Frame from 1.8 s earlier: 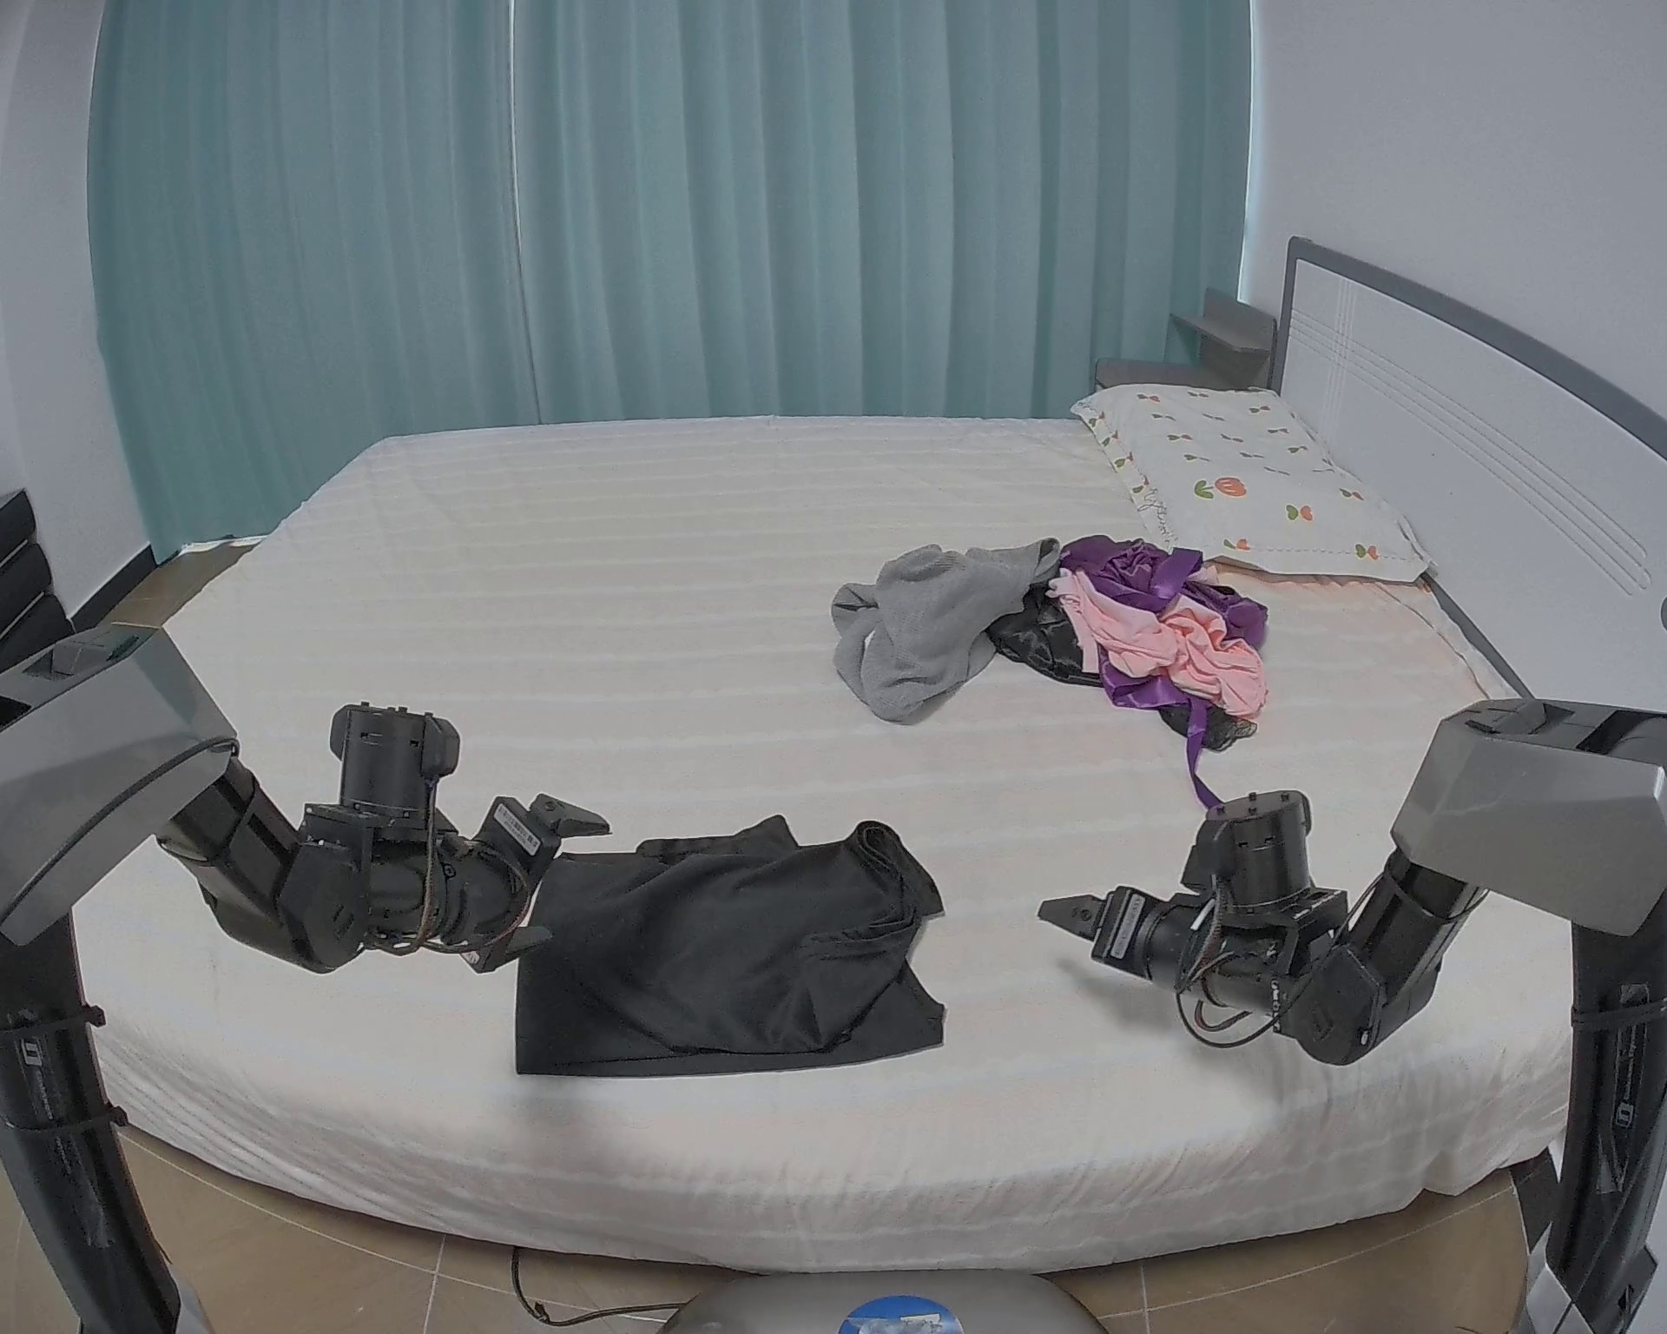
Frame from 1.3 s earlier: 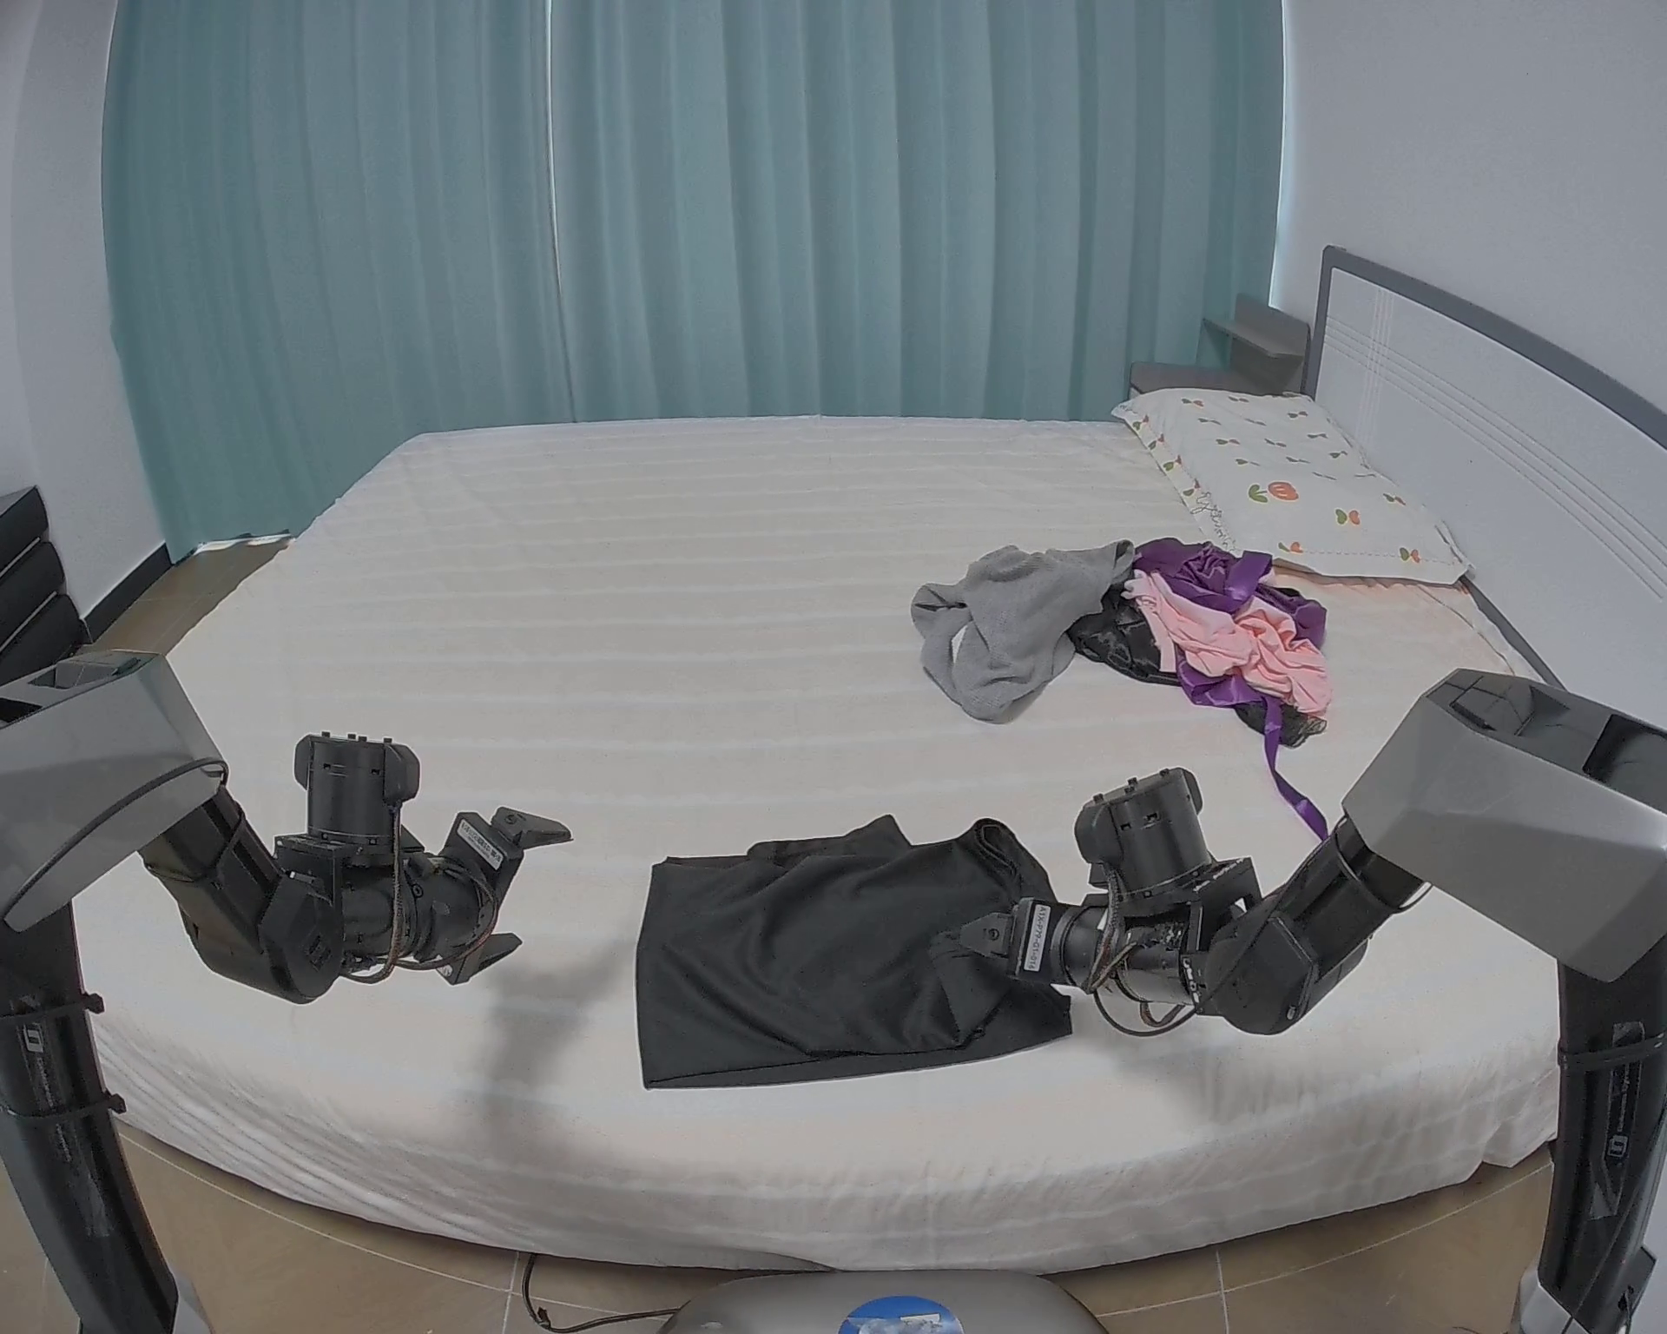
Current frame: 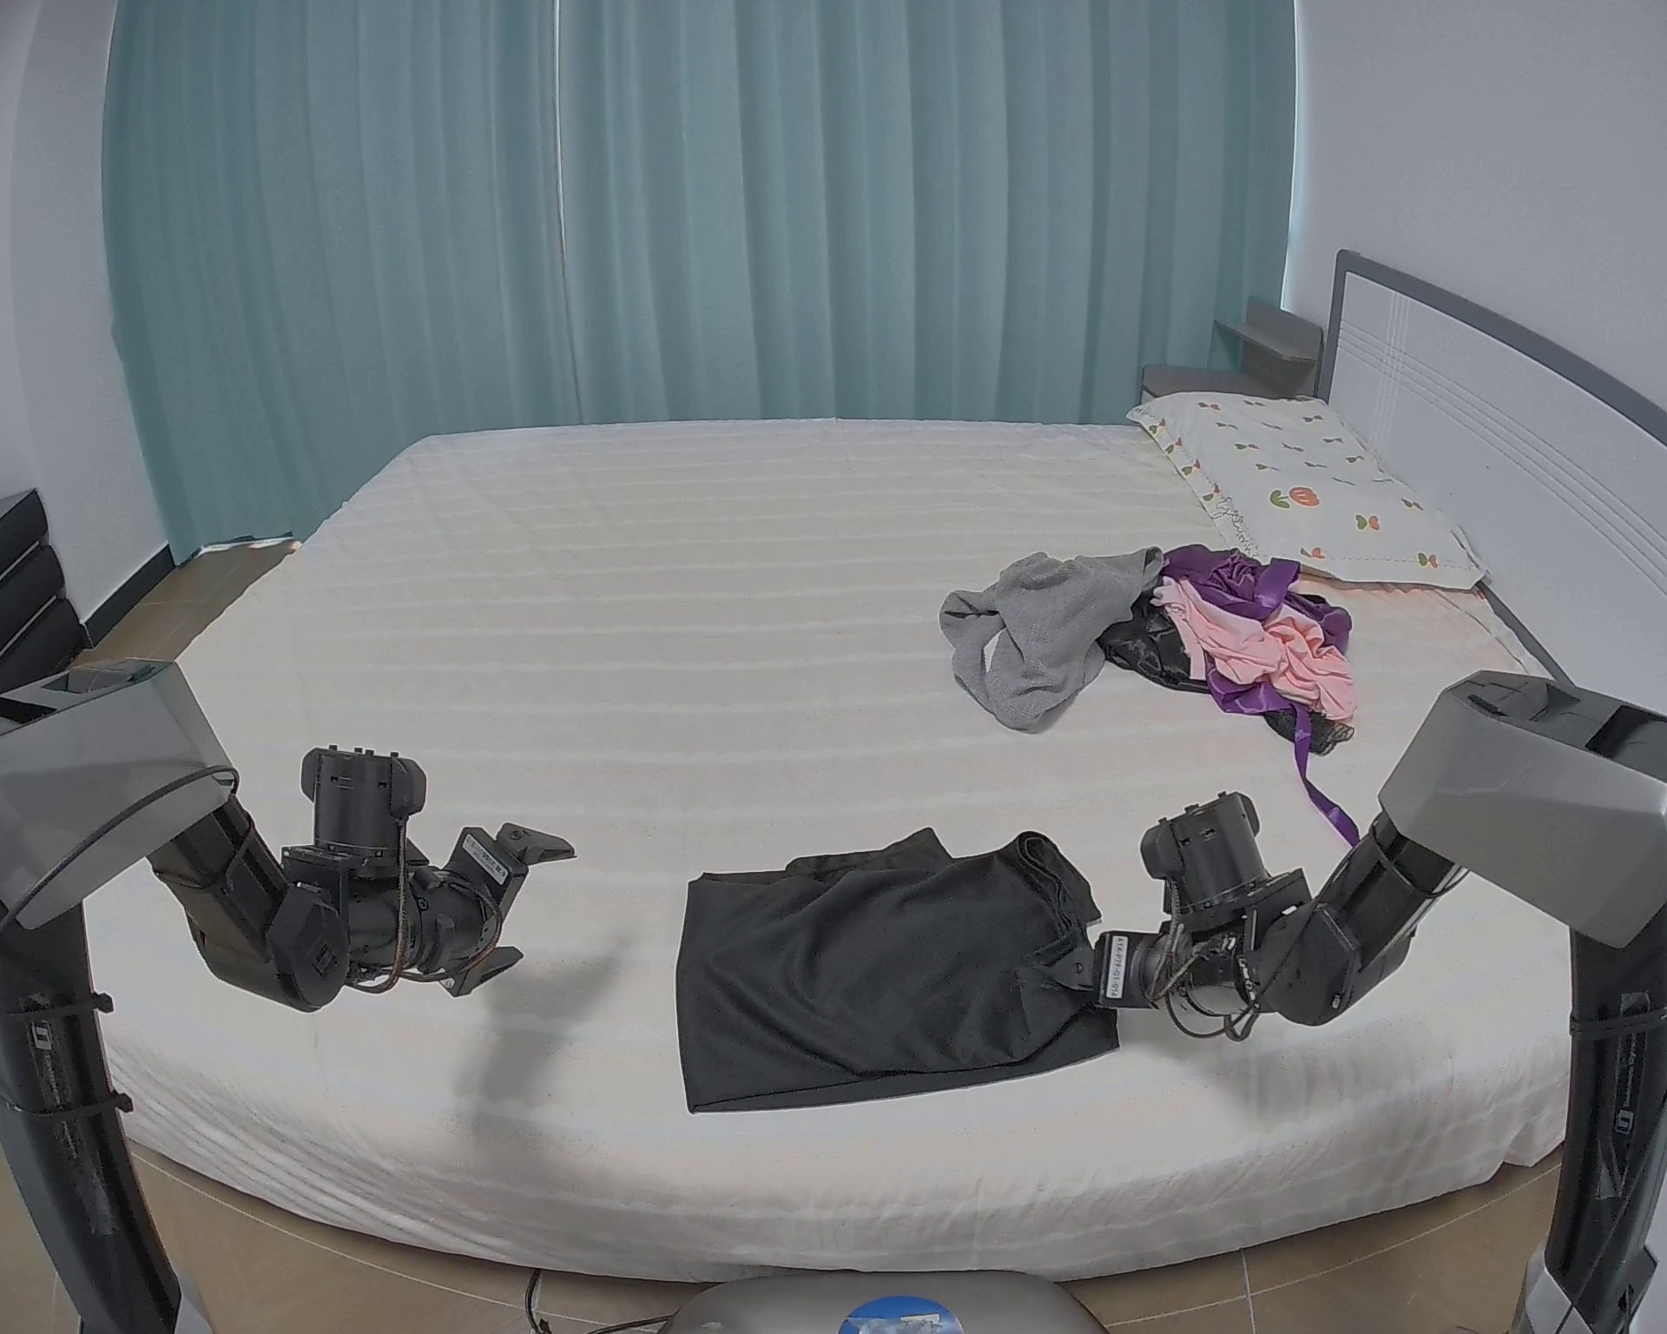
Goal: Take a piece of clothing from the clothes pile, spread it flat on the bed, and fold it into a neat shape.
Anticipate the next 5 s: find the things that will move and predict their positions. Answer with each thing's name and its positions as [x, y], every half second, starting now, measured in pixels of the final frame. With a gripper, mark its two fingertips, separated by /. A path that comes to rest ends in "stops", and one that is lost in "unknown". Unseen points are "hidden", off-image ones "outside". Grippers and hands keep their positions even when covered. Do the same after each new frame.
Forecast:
black folded garment: [891, 974] [891, 974] [891, 974] [894, 977] [897, 980] [899, 988] [900, 1004] [902, 1011] [903, 1003] [902, 988] [890, 973]
robot's right gripper: [1065, 967]/[1174, 975] [1130, 951]/[1231, 969] [1041, 928]/[1142, 950] [1116, 984]/[1121, 985] [1070, 967]/[1164, 978] [1011, 846]/[1108, 878] [993, 860]/[1071, 883] [1066, 856]/[1071, 858] [1030, 850]/[1111, 888] [1045, 856]/[1130, 911] [1067, 874]/[1143, 933]

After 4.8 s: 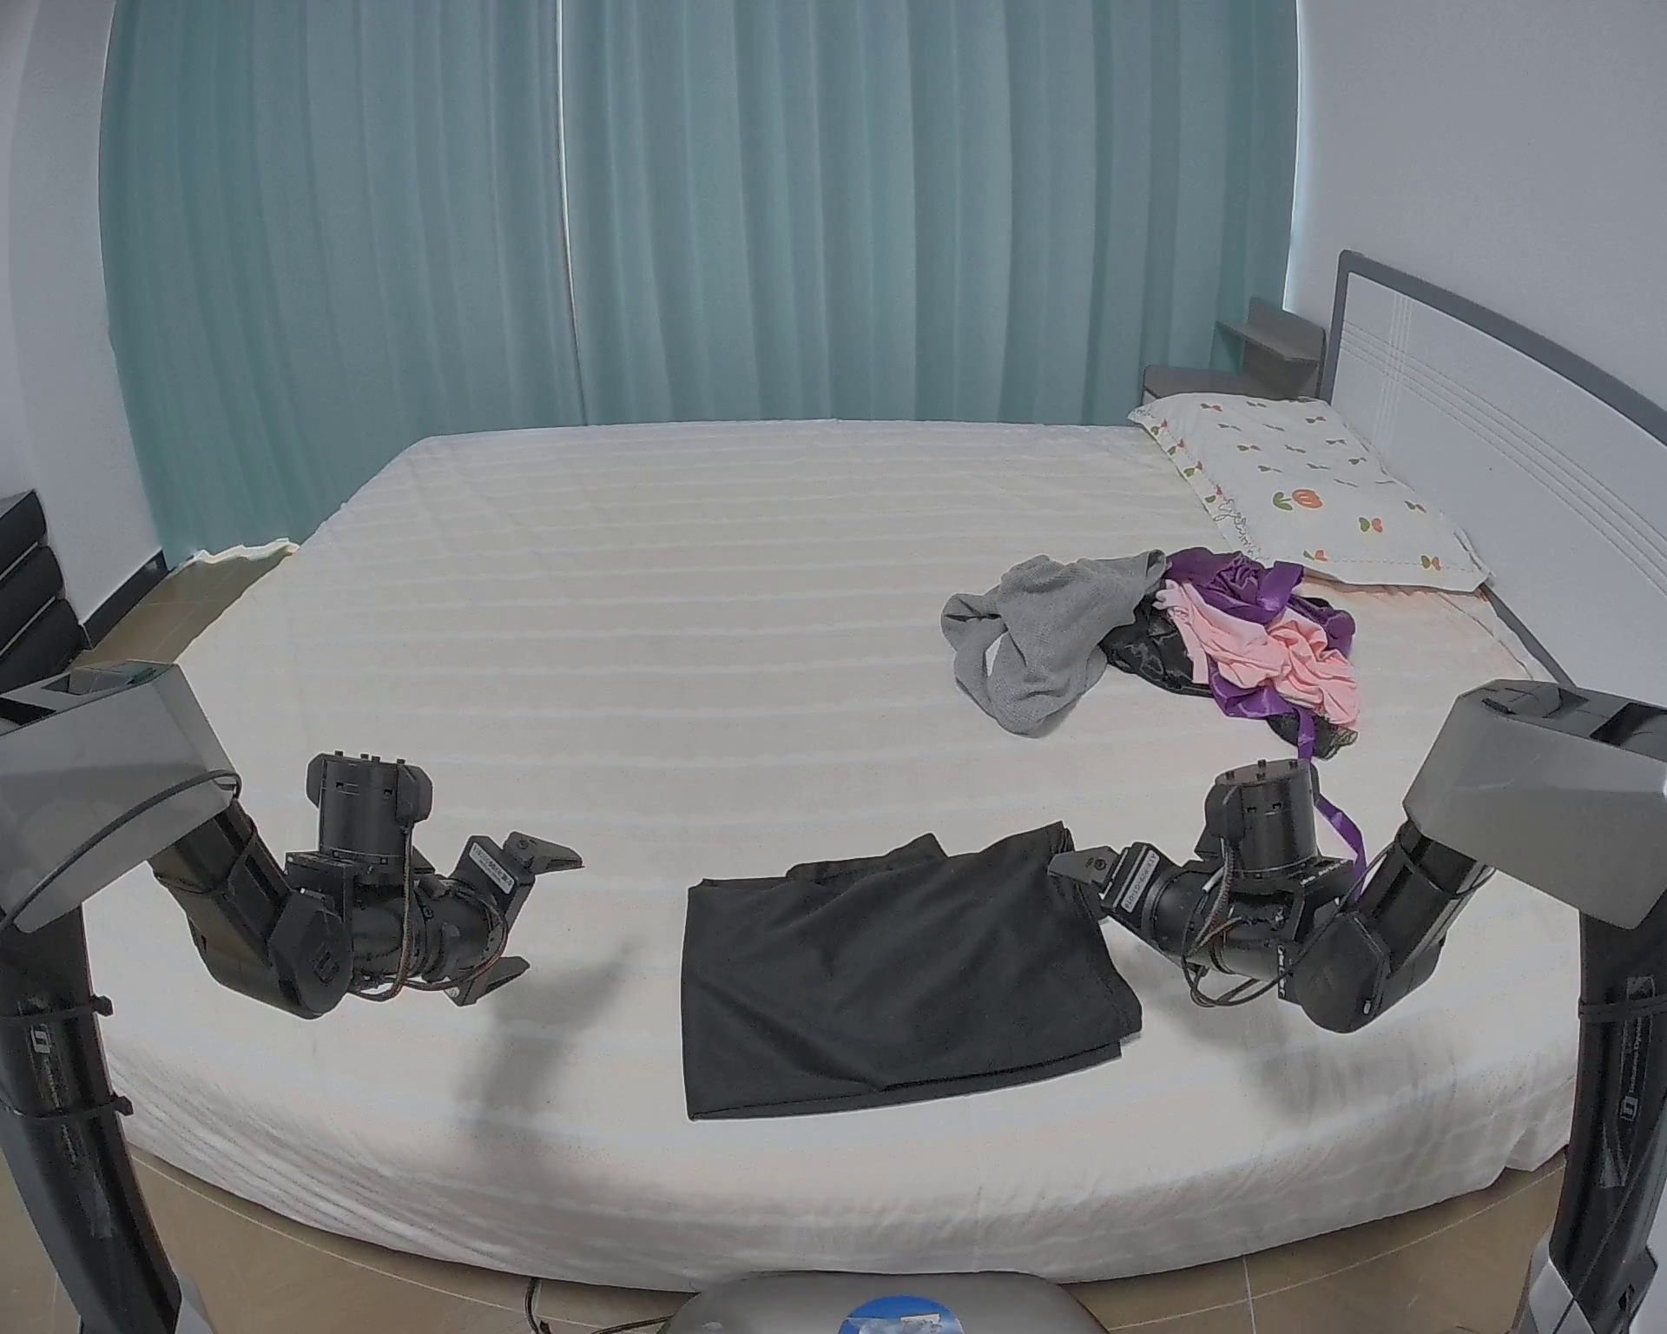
black folded garment: [901, 980] [874, 963] [838, 957] [792, 964] stops
robot's left gripper: [523, 963]/[574, 865] [540, 955]/[592, 857] [558, 915]/[617, 826] [573, 897]/[649, 829] [608, 873]/[613, 869] [586, 876]/[591, 872] [569, 878]/[574, 874] stops
robot's right gripper: [1060, 861]/[1138, 920] [1062, 879]/[1139, 937] [1031, 907]/[1111, 962] [984, 933]/[1070, 981] [965, 949]/[1056, 990] [948, 967]/[1034, 995] [985, 982]/[991, 984] [962, 974]/[1010, 985] [918, 838]/[1011, 873] [877, 809]/[964, 845] [926, 817]/[931, 819]

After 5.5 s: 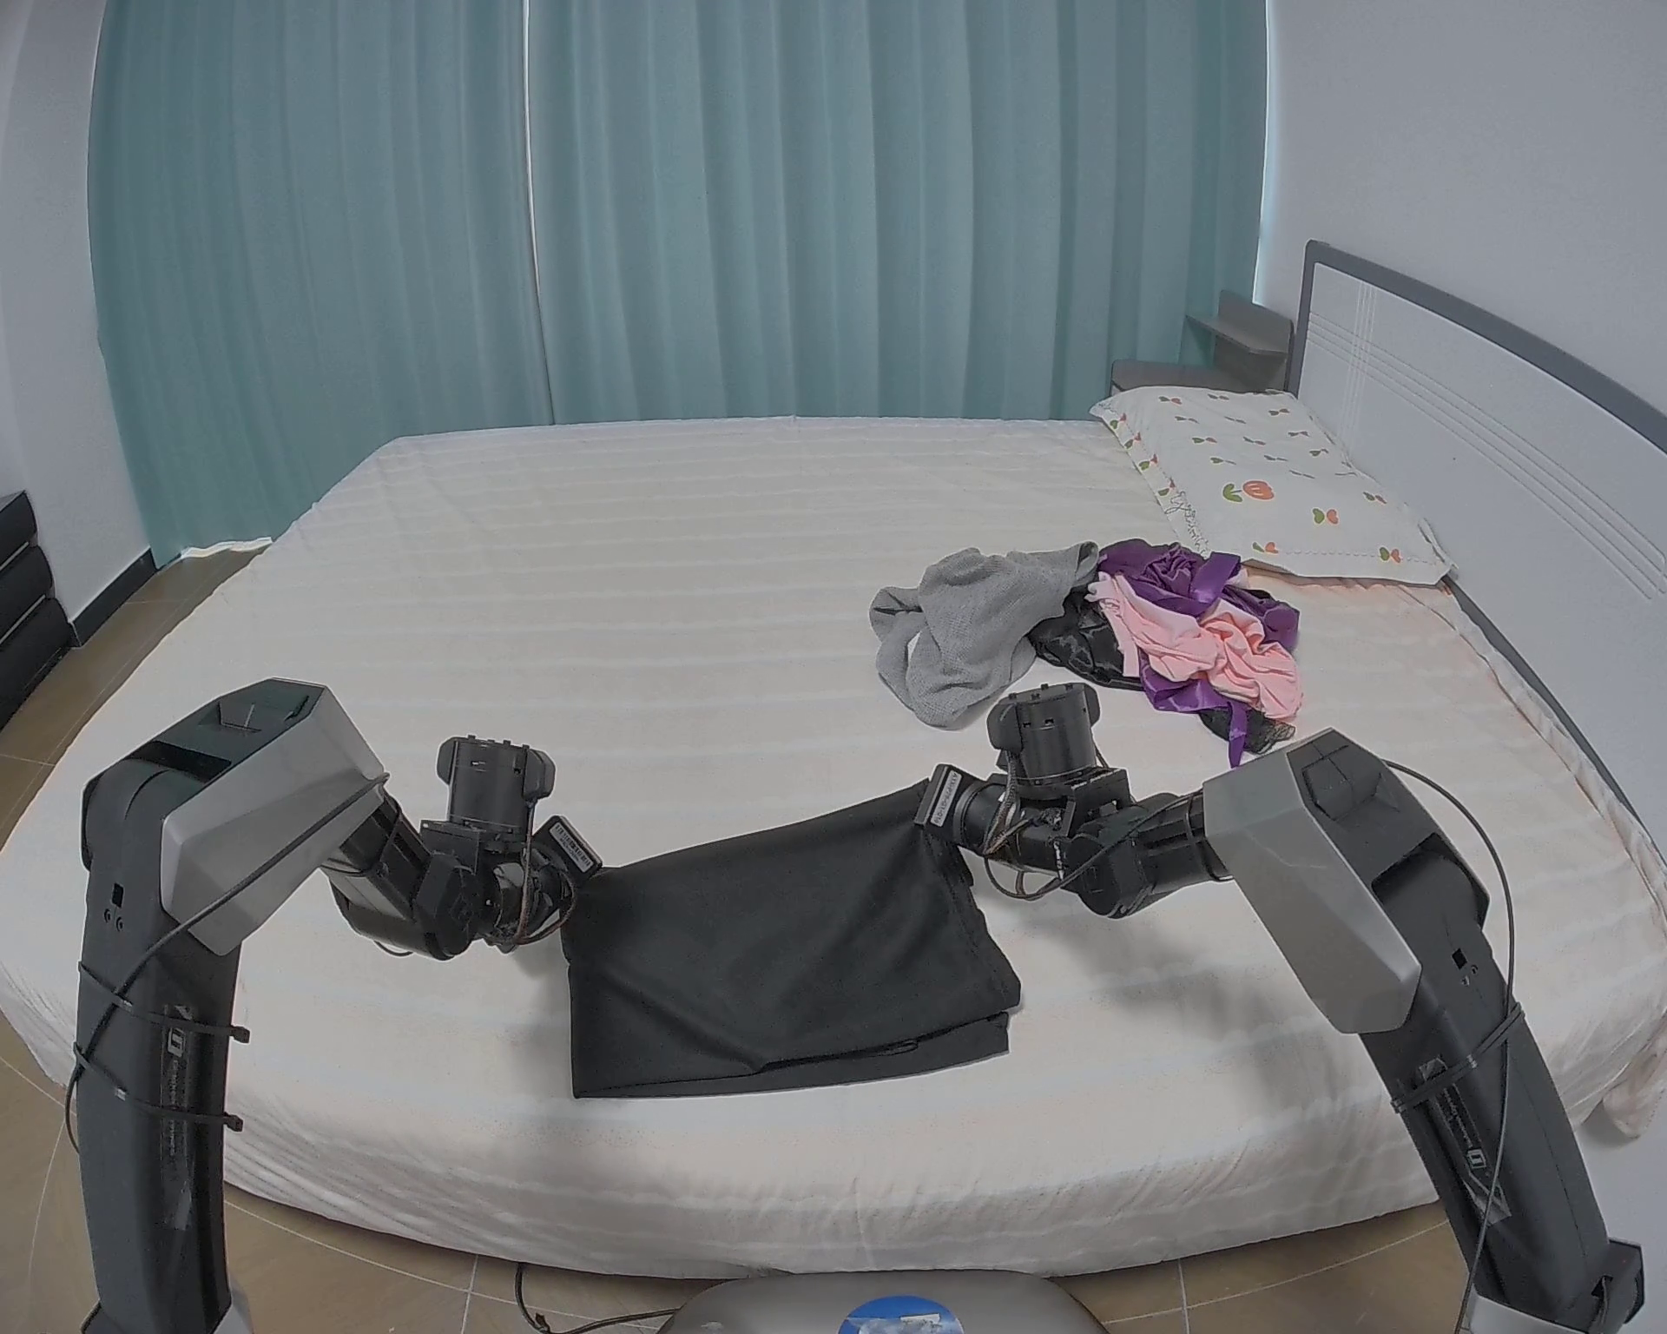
robot's left gripper: [561, 883]/[566, 879] [558, 885]/[569, 875] [526, 916]/[597, 842] [516, 949]/[579, 864] stops
robot's right gripper: [931, 802]/[936, 804] [922, 811]/[945, 822] [908, 814]/[995, 858] [953, 930]/[1046, 969] [996, 962]/[1008, 967] [1013, 972]/[1019, 974] [1022, 978]/[1028, 979] [1027, 993]/[1033, 994] [959, 919]/[1059, 944] [912, 799]/[995, 858] [943, 833]/[956, 842]

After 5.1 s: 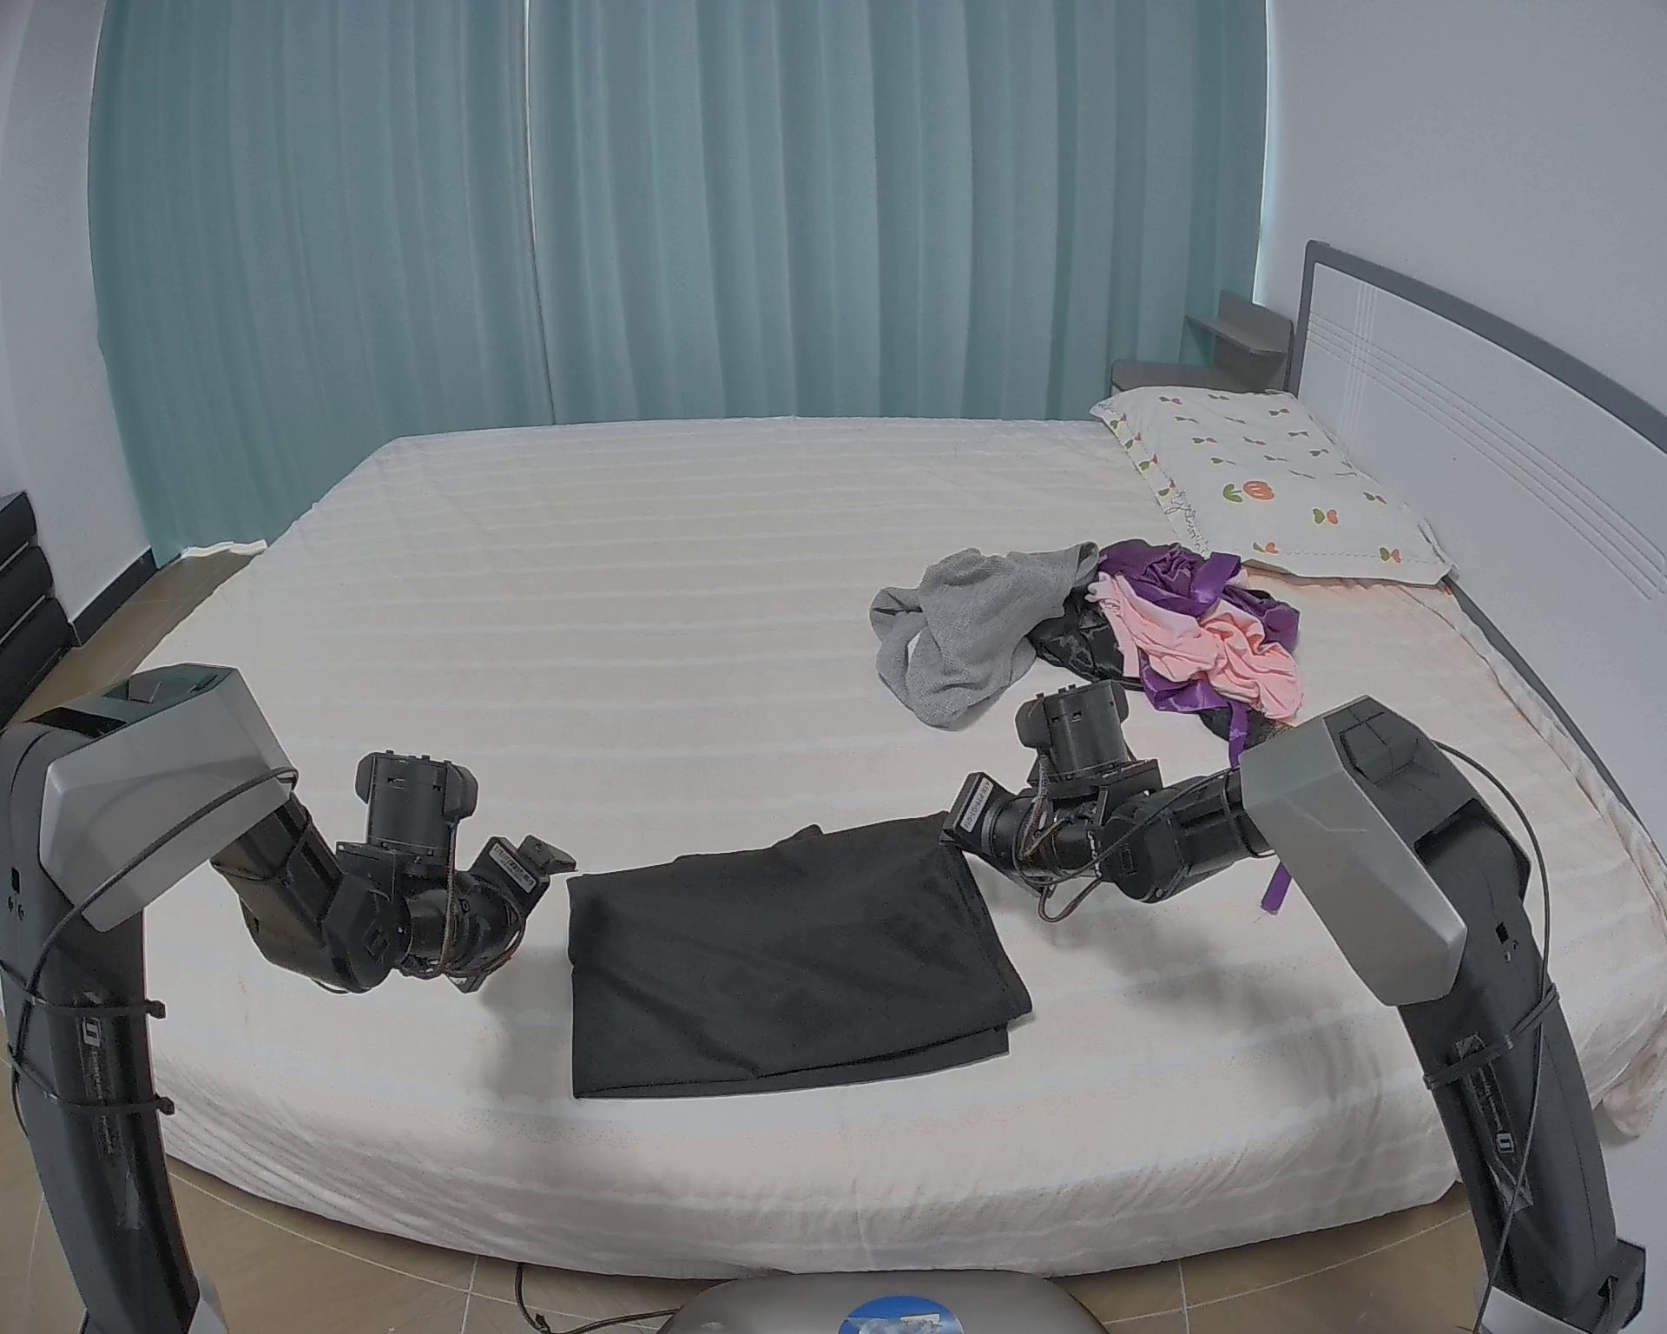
robot's left gripper: [508, 956]/[570, 869] [512, 942]/[575, 856] [546, 906]/[619, 834] [590, 875]/[602, 865] [582, 856]/[586, 851] [576, 857]/[589, 842] [541, 886]/[605, 808] [529, 919]/[593, 835] [545, 973]/[634, 929] [569, 970]/[659, 937] [615, 955]/[621, 953]
robot's right gripper: [949, 831]/[953, 835] [962, 821]/[966, 825] [958, 824]/[962, 827] [955, 824]/[960, 827] [957, 818]/[961, 821] [950, 822]/[966, 833] [941, 825]/[1023, 881] [1012, 887]/[1094, 946] [1063, 885]/[1126, 958] stops

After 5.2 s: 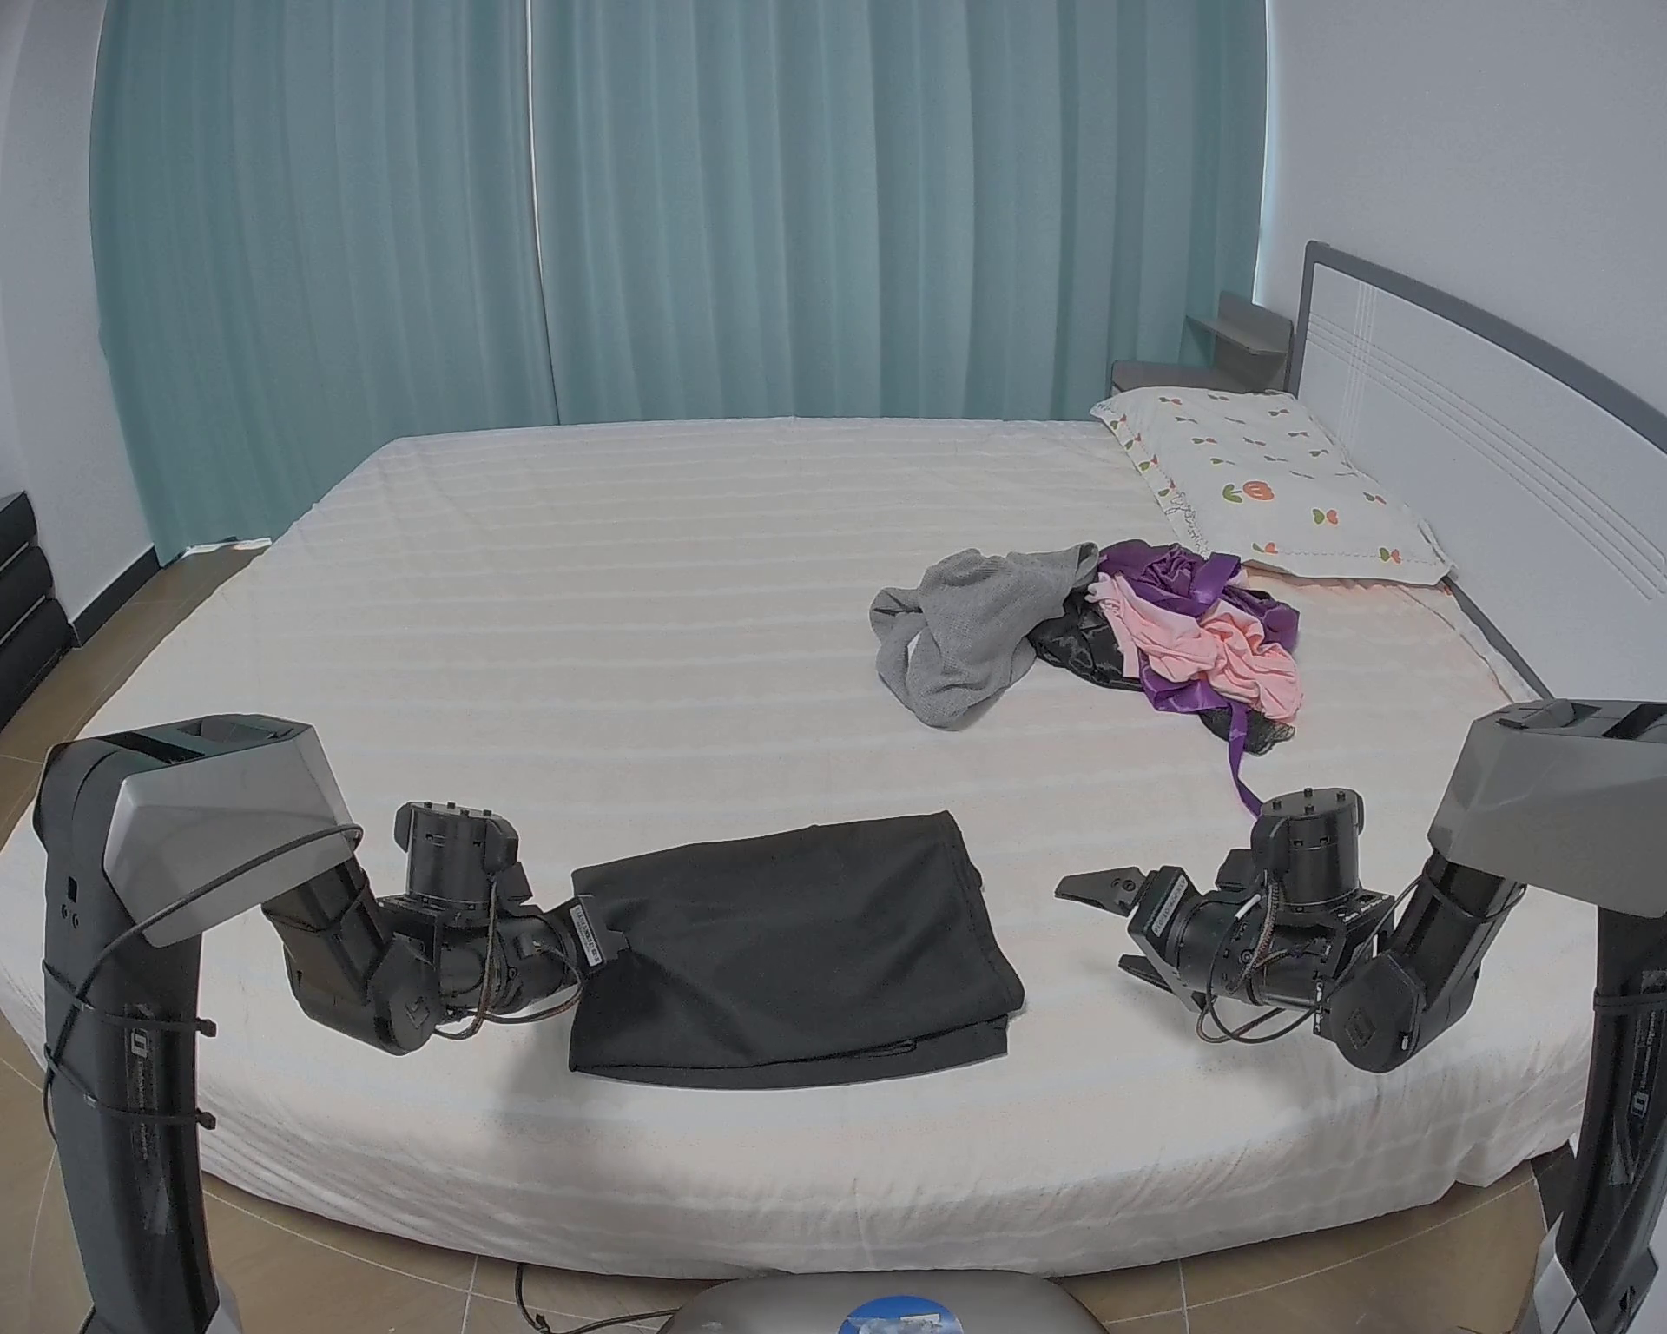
black folded garment: [789, 954] [787, 954] [787, 954] [787, 964] [763, 975] [761, 976] [762, 977] [750, 981] [743, 986] [753, 994] [755, 1004]
robot's left gripper: [615, 947]/[621, 944] [607, 950]/[613, 947] [598, 946]/[604, 943] [586, 939]/[592, 935] [572, 929]/[578, 925] [567, 925]/[573, 921] [565, 932]/[570, 928] [550, 937]/[555, 933] [540, 943]/[545, 939] [546, 967]/[551, 964] [521, 979]/[601, 930]

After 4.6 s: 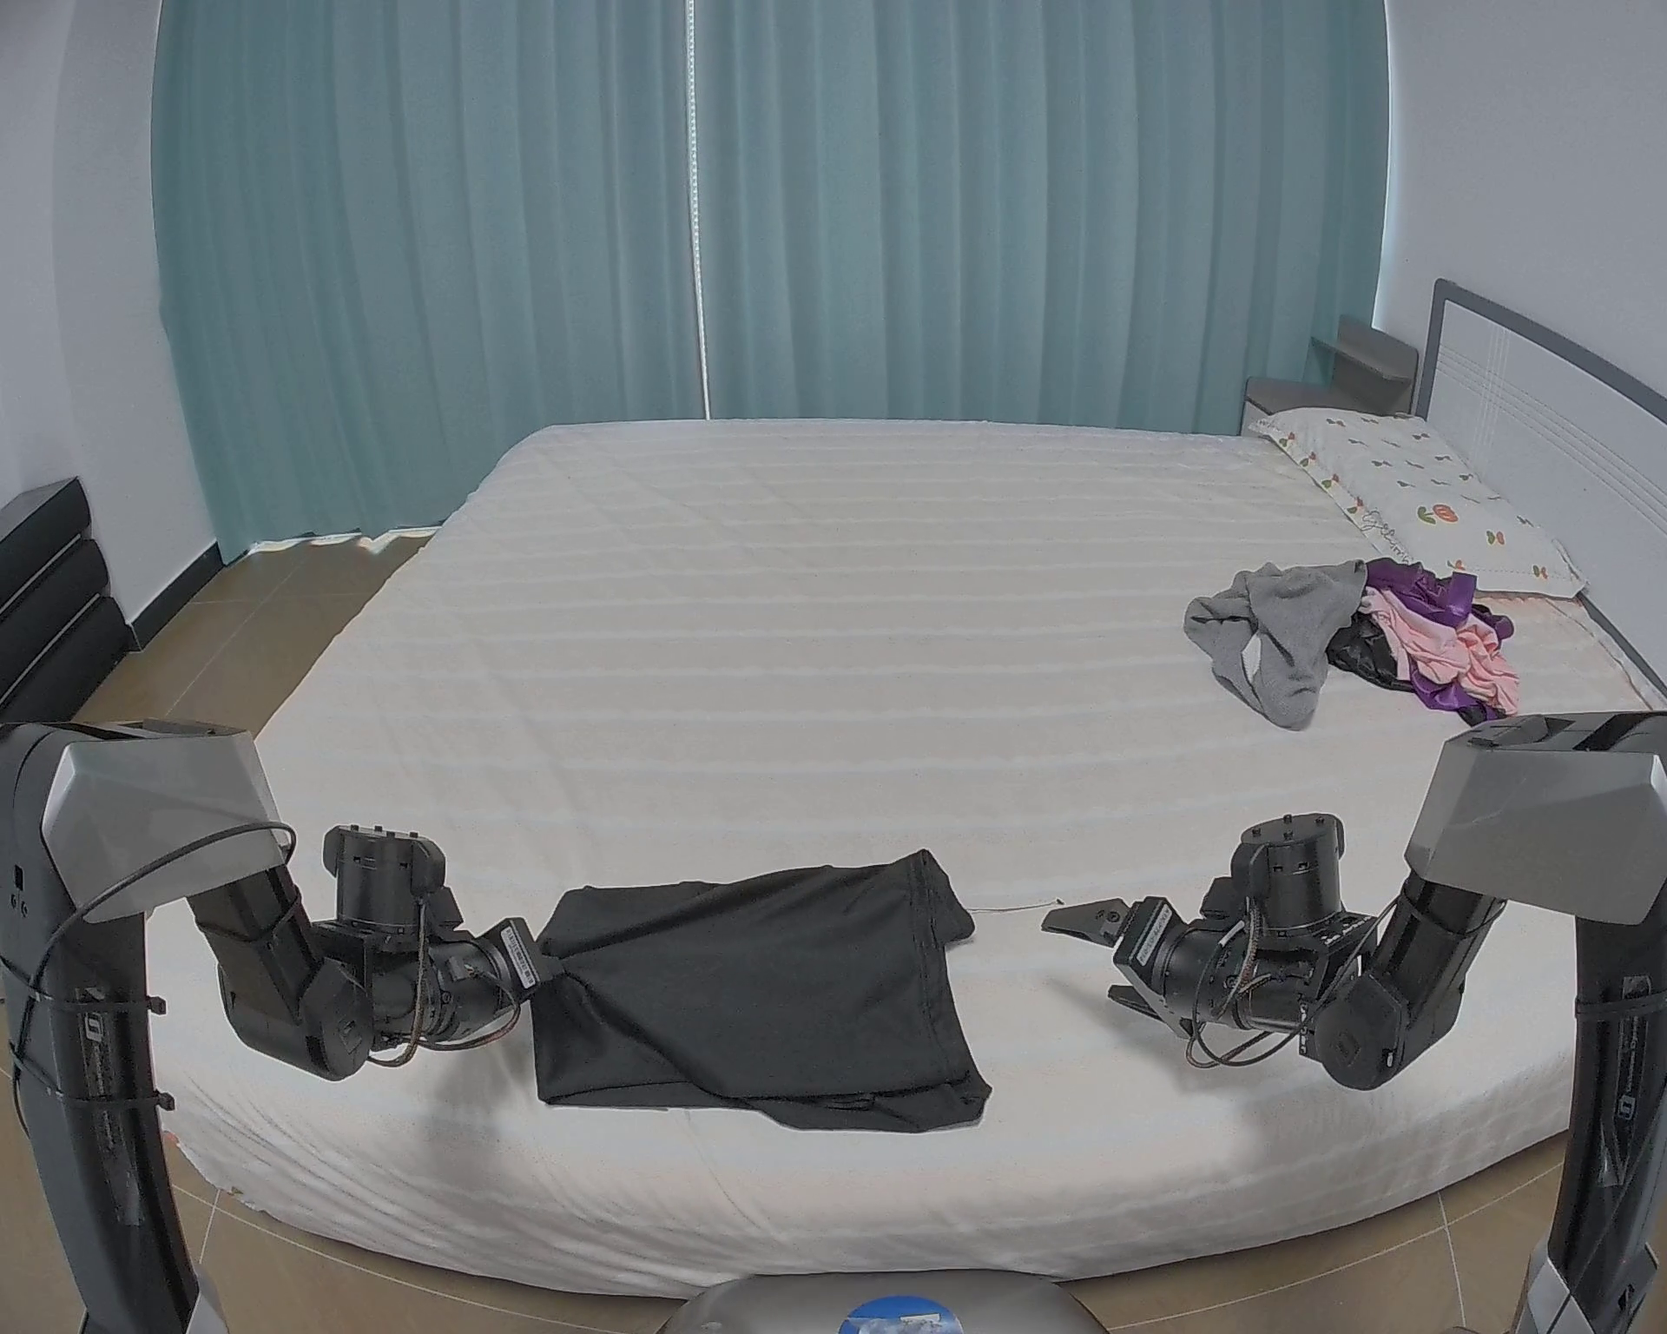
robot's left gripper: [551, 973]/[557, 970] [524, 966]/[604, 916] [576, 921]/[580, 918] [551, 912]/[556, 909] [490, 929]/[560, 866] [358, 830]/[429, 757] [196, 800]/[269, 745] [112, 990]/[189, 1016] [20, 1053]/[116, 1162] [36, 1070]/[147, 1182] [50, 1072]/[162, 1149]
robot's right gripper: [1055, 914]/[1117, 983] [1053, 913]/[1116, 982] [1052, 914]/[1114, 984] [1053, 918]/[1115, 988] [1075, 899]/[1137, 971] [1246, 820]/[1311, 879] [1480, 870]/[1532, 889] [1561, 1078]/[1618, 1032] [1643, 1078]/outside [1637, 1135]/outside [1665, 1062]/outside

